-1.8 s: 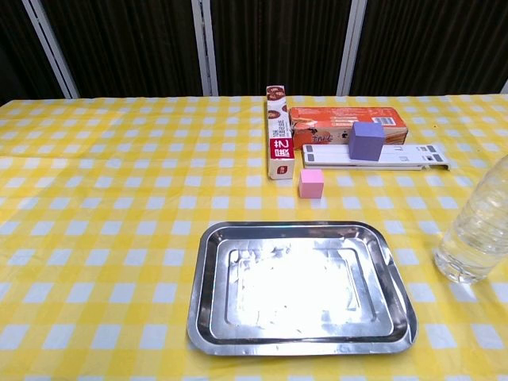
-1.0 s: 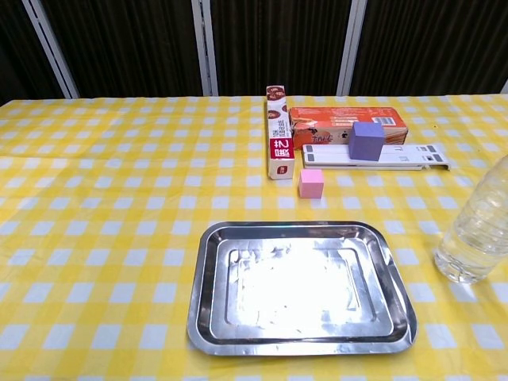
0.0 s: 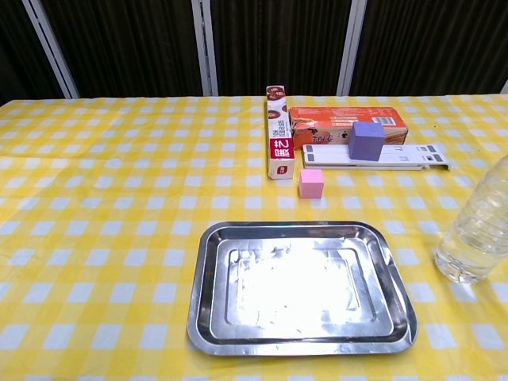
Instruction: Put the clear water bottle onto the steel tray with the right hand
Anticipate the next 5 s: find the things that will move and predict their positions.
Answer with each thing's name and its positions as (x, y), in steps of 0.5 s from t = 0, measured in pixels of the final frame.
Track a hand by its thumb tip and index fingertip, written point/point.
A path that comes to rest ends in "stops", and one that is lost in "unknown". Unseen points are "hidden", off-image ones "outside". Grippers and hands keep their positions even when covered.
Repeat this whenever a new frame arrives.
clear water bottle: (491, 213) (491, 213) (491, 209) (492, 201) (468, 169) (414, 121) (382, 62) (377, 47) (376, 70) (390, 32) (398, 59)
right robot hand: outside outside outside (463, 216)/(461, 196) (428, 198)/(426, 174) (355, 173)/(357, 144) (322, 90)/(331, 72) (319, 69)/(328, 54) (317, 125)/(321, 94) (332, 47)/(339, 34) (339, 78)/(345, 63)

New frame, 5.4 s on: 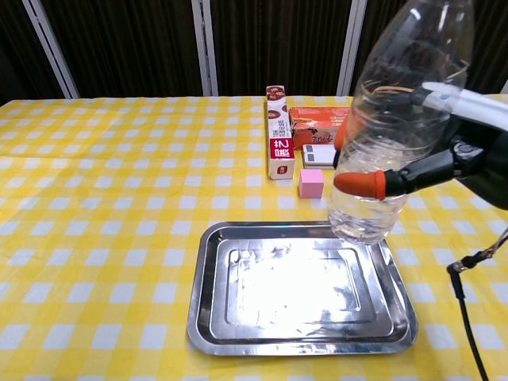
clear water bottle: (397, 121) (504, 123) (362, 140) (421, 132) (487, 141) (422, 160) (349, 188) (321, 215) (329, 215) (336, 223) (335, 223)
right robot hand: (334, 182)/(336, 148) (474, 138)/(473, 110) (305, 200)/(309, 164) (361, 187)/(364, 155) (441, 175)/(441, 147) (377, 206)/(378, 176) (302, 242)/(307, 210) (280, 262)/(287, 230) (289, 265)/(291, 227) (311, 281)/(300, 217) (403, 282)/(371, 201)

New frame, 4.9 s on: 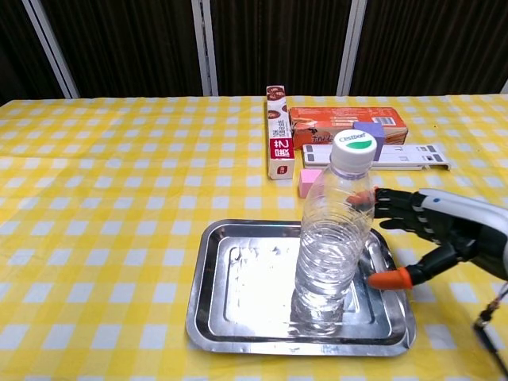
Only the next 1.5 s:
right robot hand: (368, 281)/(348, 200) (506, 284)/(441, 203) outside outside

